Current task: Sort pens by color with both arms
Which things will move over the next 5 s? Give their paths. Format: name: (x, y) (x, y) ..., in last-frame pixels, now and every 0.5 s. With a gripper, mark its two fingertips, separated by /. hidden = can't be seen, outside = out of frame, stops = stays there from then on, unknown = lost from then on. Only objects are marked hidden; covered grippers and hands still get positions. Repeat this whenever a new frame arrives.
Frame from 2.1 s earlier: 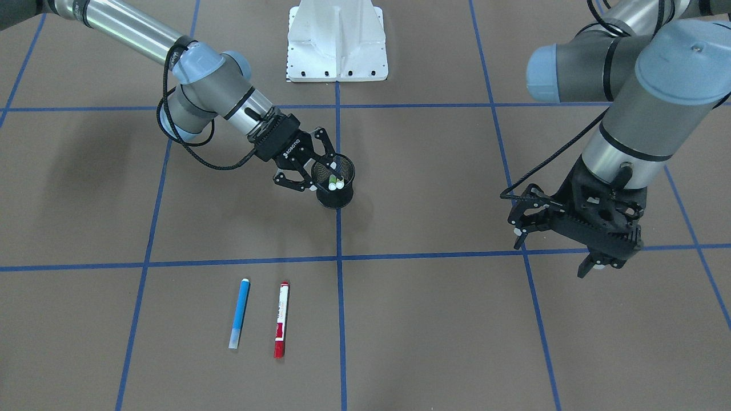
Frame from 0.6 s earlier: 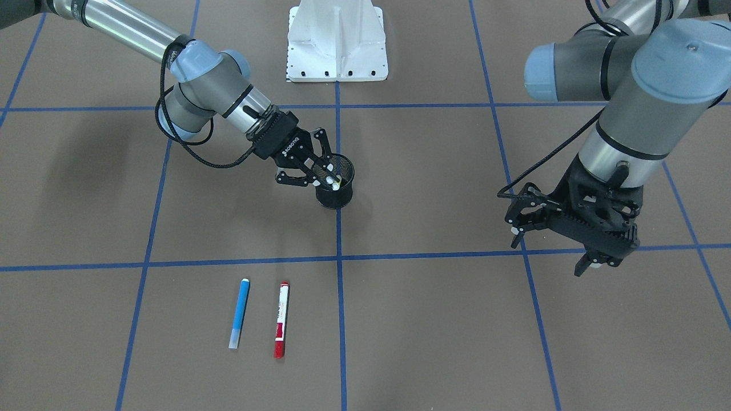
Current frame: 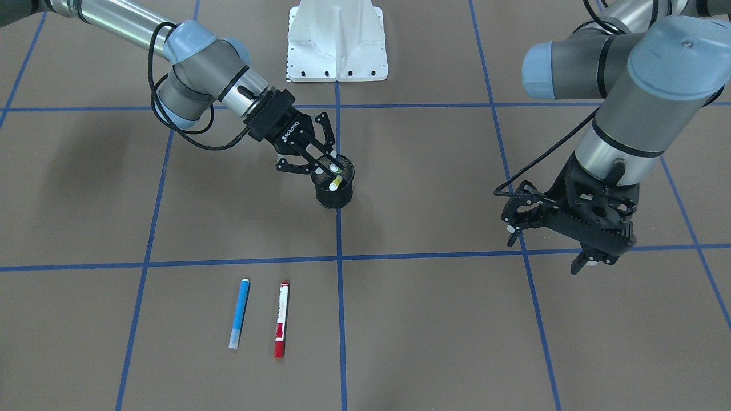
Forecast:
green marker: (339, 177) (339, 168) (335, 175) (326, 218) (317, 262) (310, 305) (304, 343) (318, 323) (330, 304) (331, 298) (331, 292)
robot's left gripper: (570, 269)/(513, 244) (569, 267)/(511, 242) (562, 263)/(505, 237) (555, 255)/(499, 230) (555, 252)/(500, 227) (553, 251)/(499, 227) (555, 251)/(501, 228) (555, 251)/(501, 227) (553, 249)/(499, 225) (551, 242)/(497, 218) (538, 220)/(483, 197)
robot's right gripper: (342, 171)/(337, 178) (342, 159)/(334, 165) (327, 164)/(318, 169) (300, 193)/(291, 196) (302, 257)/(291, 257) (298, 321)/(288, 319) (297, 346)/(287, 343) (315, 328)/(304, 326) (328, 301)/(308, 298) (362, 274)/(310, 272) (356, 270)/(299, 272)

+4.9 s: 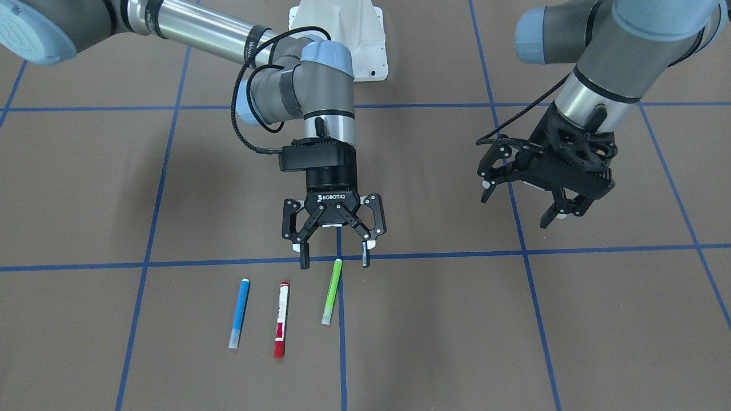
robot's left gripper: (540, 223)/(485, 200) (512, 205)/(458, 185) (442, 189)/(392, 178) (389, 163)/(342, 159) (358, 170)/(313, 171) (349, 180)/(320, 181) (349, 185)/(325, 186) (345, 189)/(325, 190) (342, 194)/(324, 195) (339, 195)/(328, 195) (334, 191)/(326, 191)
robot's right gripper: (363, 269)/(306, 271) (304, 264)/(248, 269) (223, 232)/(164, 241) (136, 219)/(75, 237) (111, 217)/(50, 237) stops

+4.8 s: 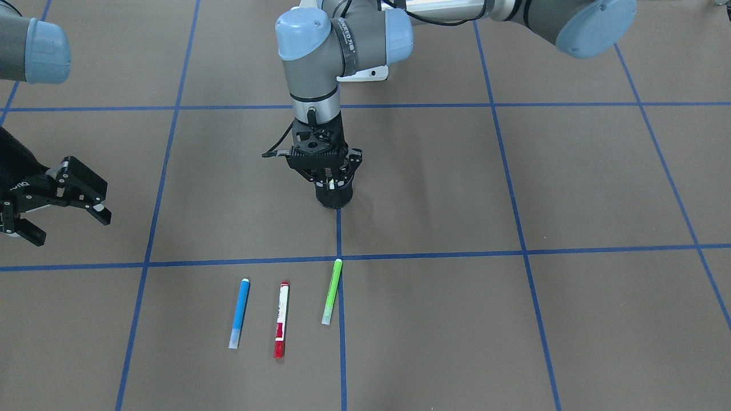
yellow marker: (333, 183) (320, 168) (311, 164) (305, 166) (320, 237) (341, 303) (374, 330) (383, 335) (372, 320) (376, 295) (375, 285)
robot's left gripper: (337, 194)/(329, 194) (326, 180)/(317, 180) (316, 156)/(306, 154) (314, 164)/(303, 161) (327, 226)/(315, 223) (369, 309)/(357, 307) (413, 347)/(403, 346) (399, 332)/(390, 331) (388, 317)/(378, 317) (382, 295)/(357, 291) (378, 266)/(328, 253)

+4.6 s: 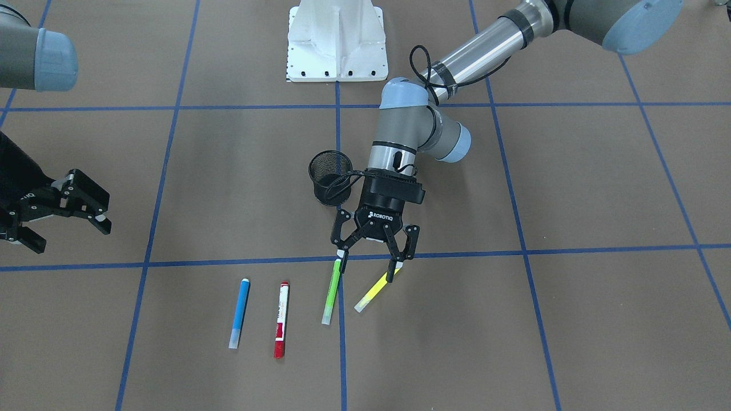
robot's left gripper: (383, 285)/(347, 278) (373, 258)/(322, 245) (400, 224)/(347, 214) (509, 188)/(448, 176) (703, 198)/(631, 178) outside outside outside outside outside outside
robot's right gripper: (109, 230)/(47, 248) (109, 230)/(48, 248) (96, 234)/(34, 250) (40, 236)/outside outside outside outside outside outside outside outside

